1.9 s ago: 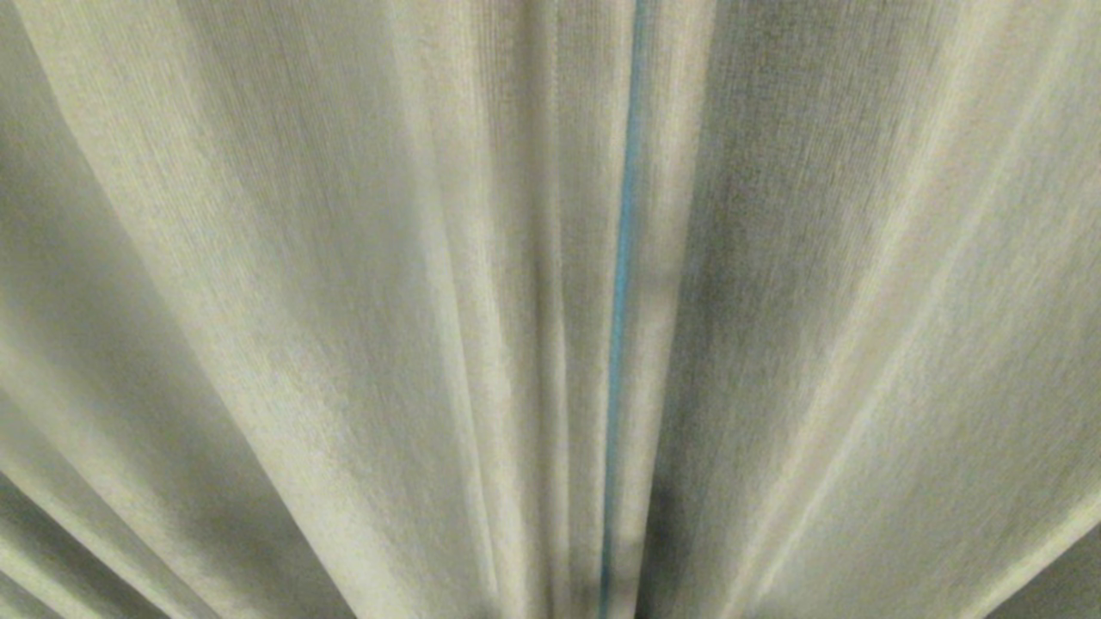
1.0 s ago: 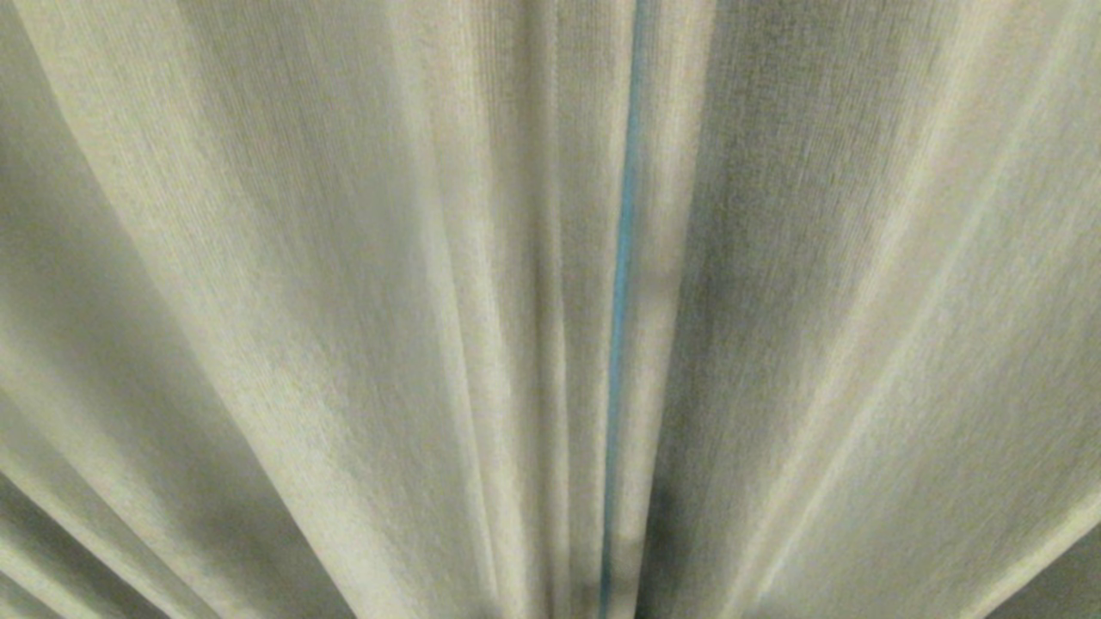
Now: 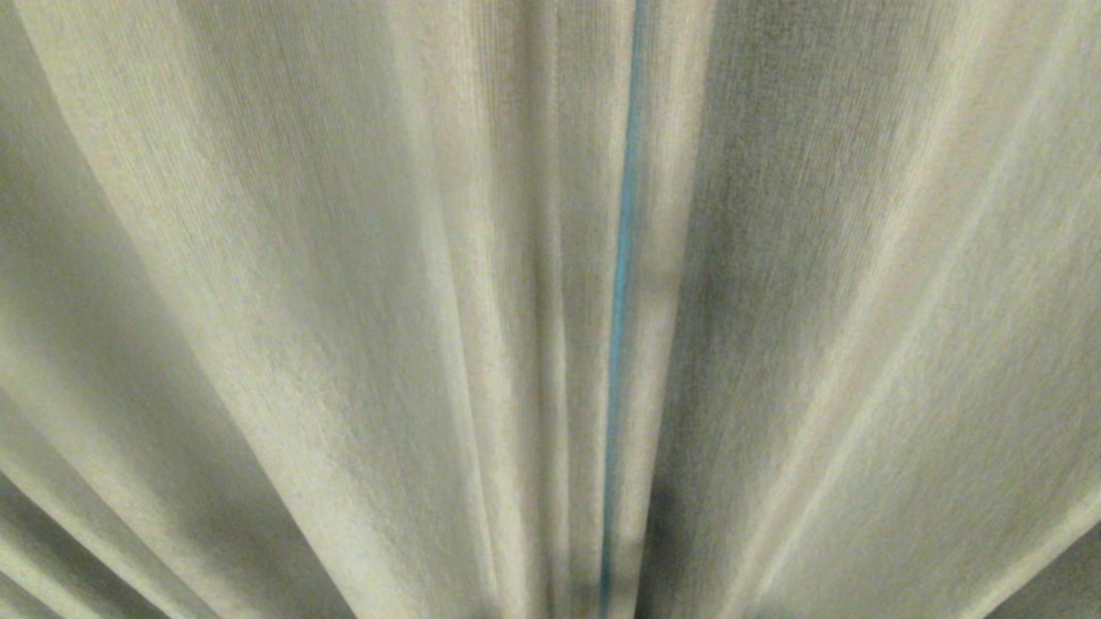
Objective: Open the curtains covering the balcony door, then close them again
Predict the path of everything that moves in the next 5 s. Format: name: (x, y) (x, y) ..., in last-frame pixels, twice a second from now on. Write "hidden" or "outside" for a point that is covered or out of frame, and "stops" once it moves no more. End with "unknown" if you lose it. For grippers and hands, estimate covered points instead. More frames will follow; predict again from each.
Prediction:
beige blackout curtain: (860, 313) (860, 313) (860, 313) (860, 313) (860, 313) (861, 313) (862, 313) (863, 313) (868, 313) (882, 313) (914, 317)
robot's right gripper: outside outside outside outside (1090, 274) (1074, 265) (1095, 232) outside outside stops

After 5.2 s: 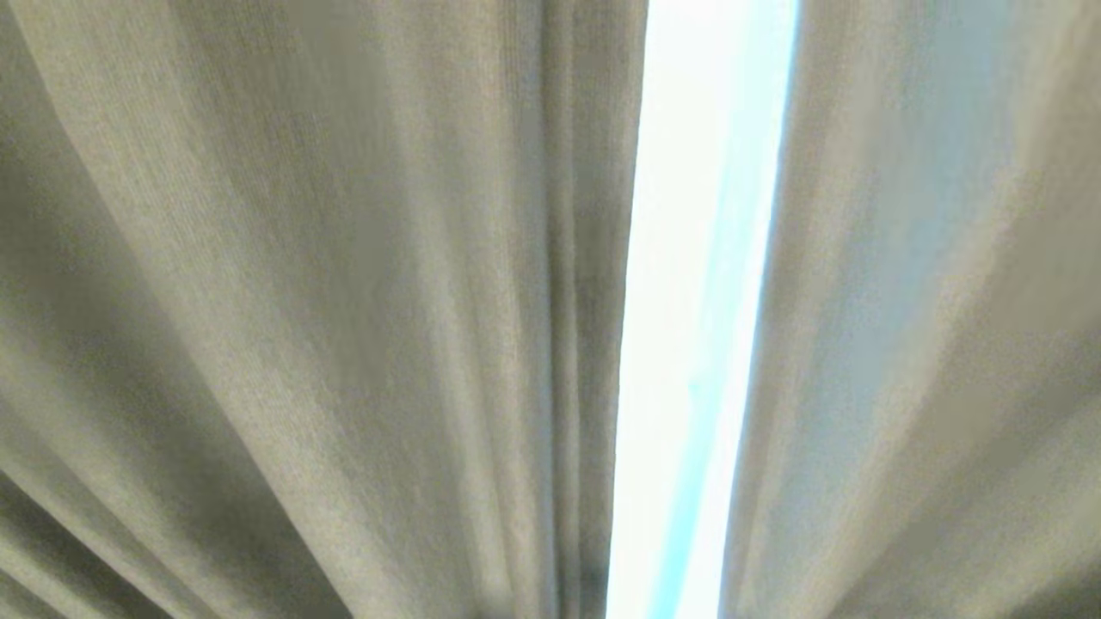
beige blackout curtain: (313, 306) (313, 306) (309, 307) (254, 320) (172, 351) (120, 414) (100, 467) (87, 505) (77, 534) (69, 556) (61, 562)
beige blackout curtain: (929, 320) (940, 323) (955, 331) (966, 347) (966, 356) (988, 391) (995, 430) (1004, 479) (1021, 525) (1046, 568) hidden

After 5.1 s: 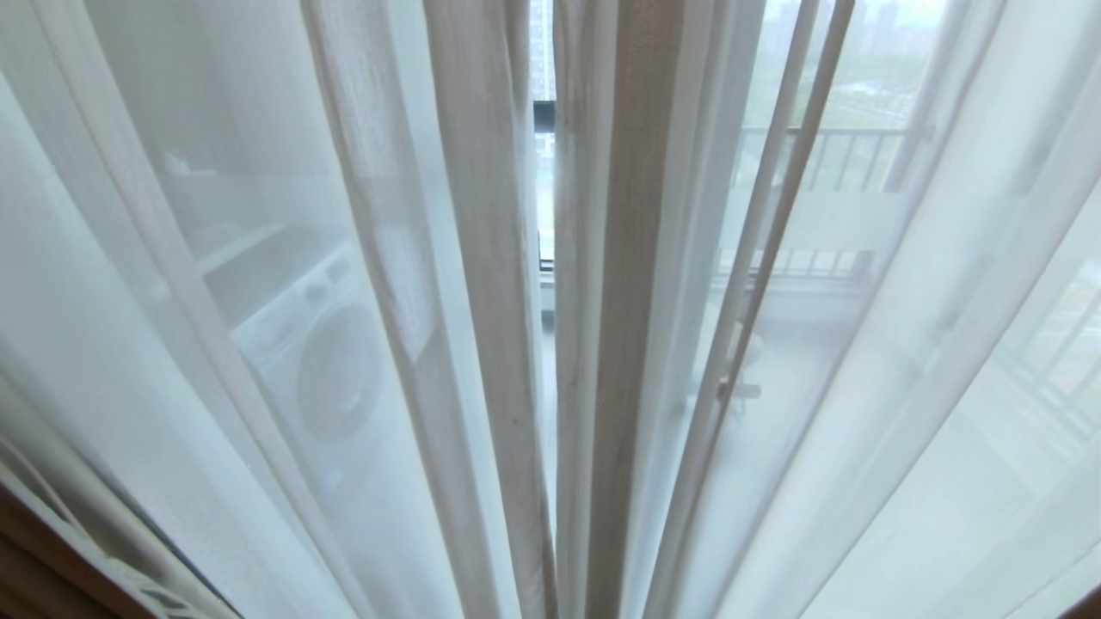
beige blackout curtain: (60, 562) (51, 574) (46, 580) (43, 583) (40, 586) (35, 589) (37, 588) (41, 585) (47, 580) stops

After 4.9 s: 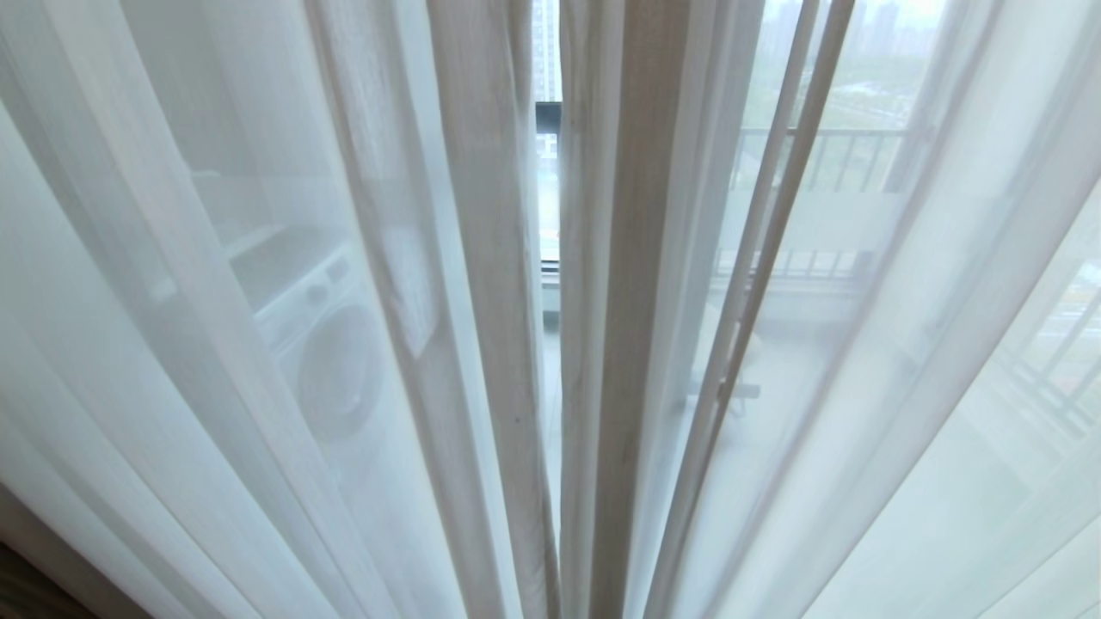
robot's left gripper: outside outside outside outside (143, 245) (347, 163) (406, 129) (428, 117) (447, 102) (444, 110) (422, 103)

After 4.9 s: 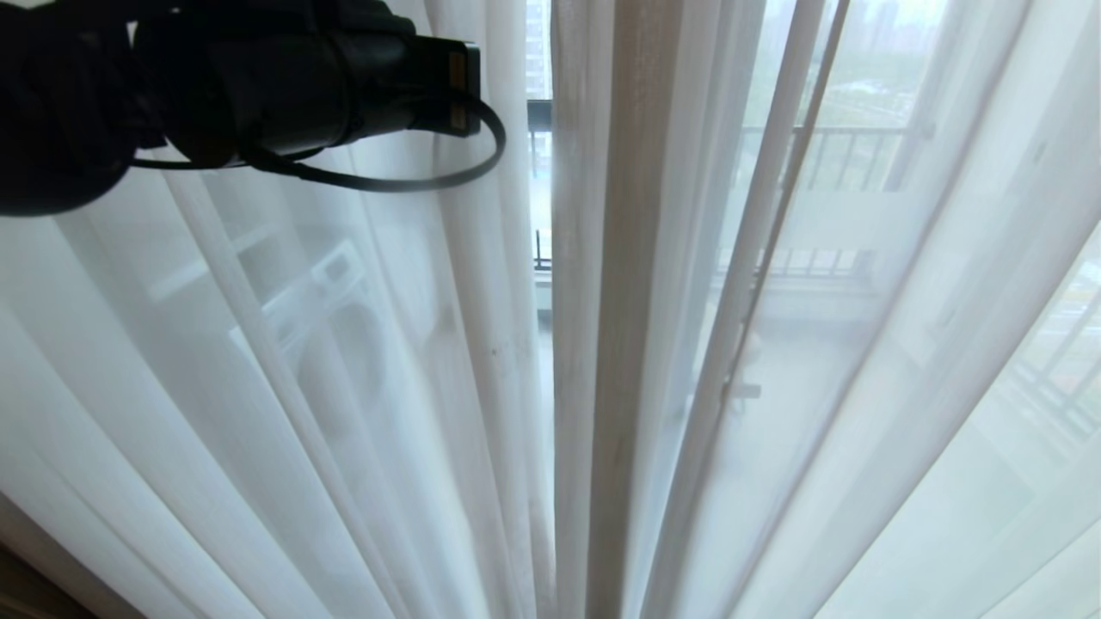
beige blackout curtain: (48, 578) (47, 579) (47, 579) (48, 578) (48, 578) (48, 578) (48, 578) (59, 570) (72, 559) (87, 546) (100, 526)
white sheer curtain: (273, 308) (259, 309) (238, 313) (216, 316) (194, 320) (200, 320) (206, 320) (214, 318) (217, 315) (214, 310) (215, 306)
white sheer curtain: (828, 309) (824, 309) (827, 309) (830, 309) (833, 309) (832, 309) (831, 309) (861, 316) (913, 333) (965, 361) (1003, 406)
robot's left gripper: (428, 107) (380, 85) (273, 74) (158, 81) (125, 83) (136, 90) (149, 98) (150, 106) (148, 113) (140, 113) (136, 111)

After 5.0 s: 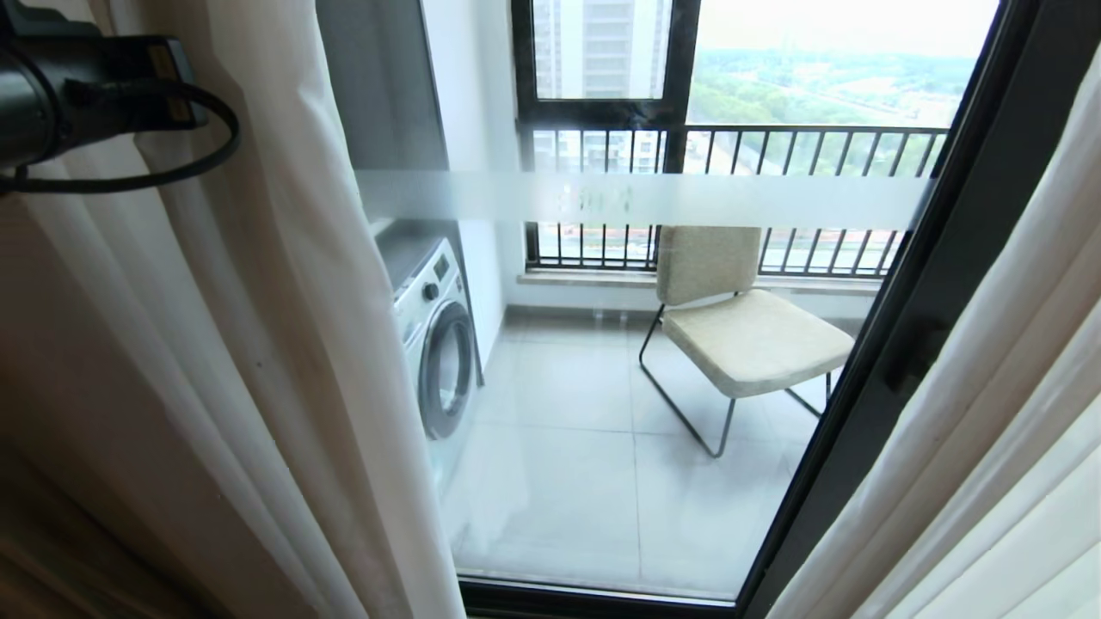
beige blackout curtain: (100, 526) (109, 507) (111, 498) (112, 489) (112, 488) (111, 489) (104, 496) (90, 517) (66, 556) (36, 591) (21, 602)
white sheer curtain: (215, 306) (223, 303) (231, 301) (239, 299) (244, 298) (247, 298) (239, 302) (219, 314) (175, 350) (129, 402) (108, 432)
white sheer curtain: (1003, 406) (1022, 475) (1029, 508) (1035, 538) stops
robot's left gripper: (136, 111) (138, 110) (144, 110) (136, 108) (124, 104) (96, 93) outside outside stops

